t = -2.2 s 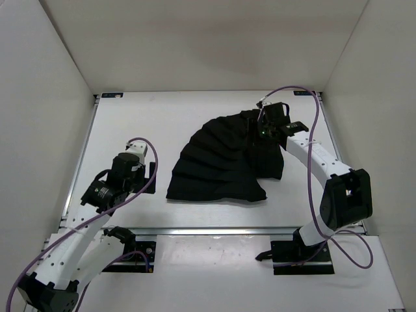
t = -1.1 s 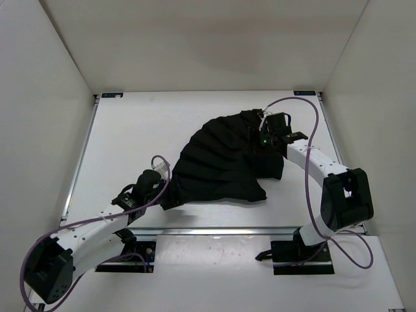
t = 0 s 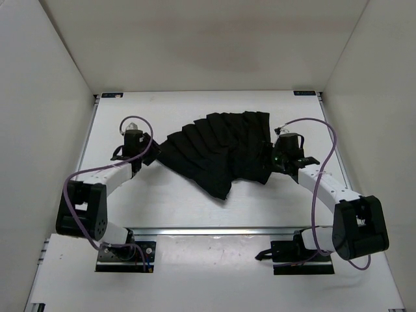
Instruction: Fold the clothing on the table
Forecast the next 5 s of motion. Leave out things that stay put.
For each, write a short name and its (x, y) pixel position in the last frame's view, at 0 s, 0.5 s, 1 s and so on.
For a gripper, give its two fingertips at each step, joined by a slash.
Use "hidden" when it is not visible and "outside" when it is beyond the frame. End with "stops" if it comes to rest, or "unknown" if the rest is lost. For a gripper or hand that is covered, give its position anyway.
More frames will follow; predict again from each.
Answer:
black pleated skirt: (222, 150) (222, 150) (222, 149) (220, 150) (207, 154) (205, 151) (204, 143) (206, 133) (199, 121) (216, 142) (216, 142)
robot's left gripper: (158, 155)/(166, 148) (192, 186)/(205, 181) (212, 195)/(223, 188) (212, 182)/(213, 181) (190, 190)/(191, 190) (185, 193)/(186, 192) (171, 154)/(172, 154) (179, 119)/(179, 118) (176, 118)/(176, 117) (175, 187)/(184, 179) (175, 189)/(186, 182)
robot's right gripper: (254, 164)/(264, 166) (253, 169)/(263, 171) (254, 169)/(264, 171) (253, 171)/(265, 173) (247, 179)/(259, 181) (239, 184)/(245, 186) (254, 148)/(254, 148) (267, 108)/(267, 108) (261, 111)/(261, 111) (257, 177)/(268, 179) (261, 181)/(269, 184)

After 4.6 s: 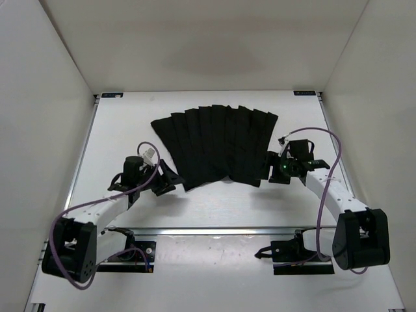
black pleated skirt: (216, 142) (216, 142) (216, 142) (217, 147) (218, 155) (222, 174) (225, 169) (228, 161) (228, 161) (228, 161) (226, 164)
robot's left gripper: (175, 187)/(185, 180) (177, 188)/(188, 181) (189, 183)/(190, 182) (180, 178)/(181, 177) (175, 180)/(177, 179) (175, 198)/(176, 198) (178, 162)/(179, 161) (176, 131)/(184, 122) (167, 174)/(178, 167) (178, 164)/(178, 164) (175, 181)/(175, 181)
robot's right gripper: (257, 177)/(268, 180) (261, 181)/(269, 184) (252, 176)/(258, 178) (258, 178)/(258, 178) (267, 175)/(267, 175) (268, 209)/(268, 209) (275, 175)/(275, 175) (273, 137)/(284, 147) (268, 168)/(279, 176) (266, 181)/(277, 191) (264, 179)/(273, 186)

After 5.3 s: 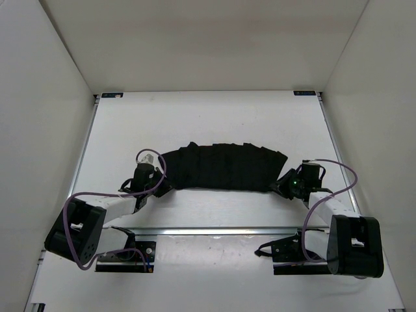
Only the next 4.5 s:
black pleated skirt: (223, 167) (223, 167) (223, 167) (223, 165) (223, 164) (218, 164) (214, 164) stops
robot's left gripper: (176, 185)/(176, 185) (176, 185)/(176, 185) (176, 185)/(176, 185) (190, 186)/(190, 186) (198, 185)/(198, 185) (198, 185)/(198, 185) (195, 186)/(196, 186) (182, 197)/(189, 192) (169, 183)/(184, 177) unknown
robot's right gripper: (270, 186)/(271, 187) (271, 184)/(278, 191) (268, 185)/(271, 188) (282, 172)/(282, 172) (242, 154)/(242, 154) (203, 171)/(203, 171) (195, 180)/(198, 179) (203, 158)/(211, 154) (234, 159)/(243, 158) unknown

